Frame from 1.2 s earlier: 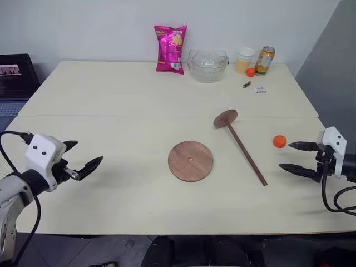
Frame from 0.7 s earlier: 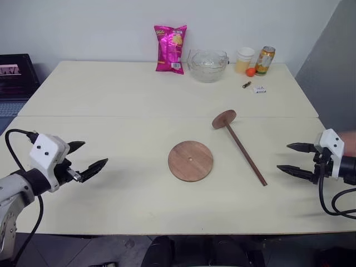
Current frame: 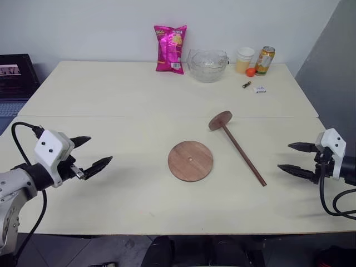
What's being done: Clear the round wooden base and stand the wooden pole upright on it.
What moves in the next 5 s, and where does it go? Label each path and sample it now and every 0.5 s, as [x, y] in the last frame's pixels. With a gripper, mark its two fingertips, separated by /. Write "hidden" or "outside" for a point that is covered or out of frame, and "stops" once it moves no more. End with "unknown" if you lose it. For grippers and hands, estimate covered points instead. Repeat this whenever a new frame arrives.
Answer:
wooden pole with round top: [238, 145] [237, 145] [236, 145] [236, 145] [236, 145] [234, 141] [220, 112] [197, 84] [186, 100] [186, 108] [187, 110]
left gripper: [91, 137]/[113, 156] [120, 139]/[138, 161] [154, 144]/[166, 169] [159, 145]/[170, 170] [162, 147]/[173, 172] [163, 148]/[173, 173] [155, 150]/[166, 174] [143, 153]/[155, 178] [142, 158]/[152, 184] [145, 159]/[154, 185] [146, 158]/[155, 185]
right gripper: [288, 145]/[278, 165] [275, 141]/[263, 158] [258, 136]/[244, 151] [247, 137]/[235, 151] [240, 139]/[230, 151] [233, 139]/[227, 146] [214, 119]/[210, 124] [186, 101]/[182, 106] [177, 116]/[173, 120] [177, 122]/[174, 127] [178, 123]/[175, 128]

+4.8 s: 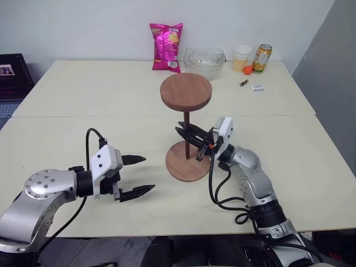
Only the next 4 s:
wooden pole with round top: [186, 109] [187, 112] [187, 116] [187, 115] [187, 117] [187, 117] [191, 115] stops
left gripper: [146, 159]/[155, 185] [146, 157]/[156, 184] [148, 158]/[157, 185] [146, 159]/[155, 185] [147, 158]/[156, 184] [148, 159]/[157, 186] [148, 159]/[157, 185] [148, 156]/[157, 183] [127, 149]/[140, 172]
right gripper: [178, 122]/[175, 127] [179, 125]/[176, 130] [179, 129]/[176, 133] [180, 128]/[177, 132] [179, 130]/[176, 135] [179, 130]/[176, 134] [191, 133]/[182, 144] [192, 130]/[178, 150] [230, 129]/[220, 150]

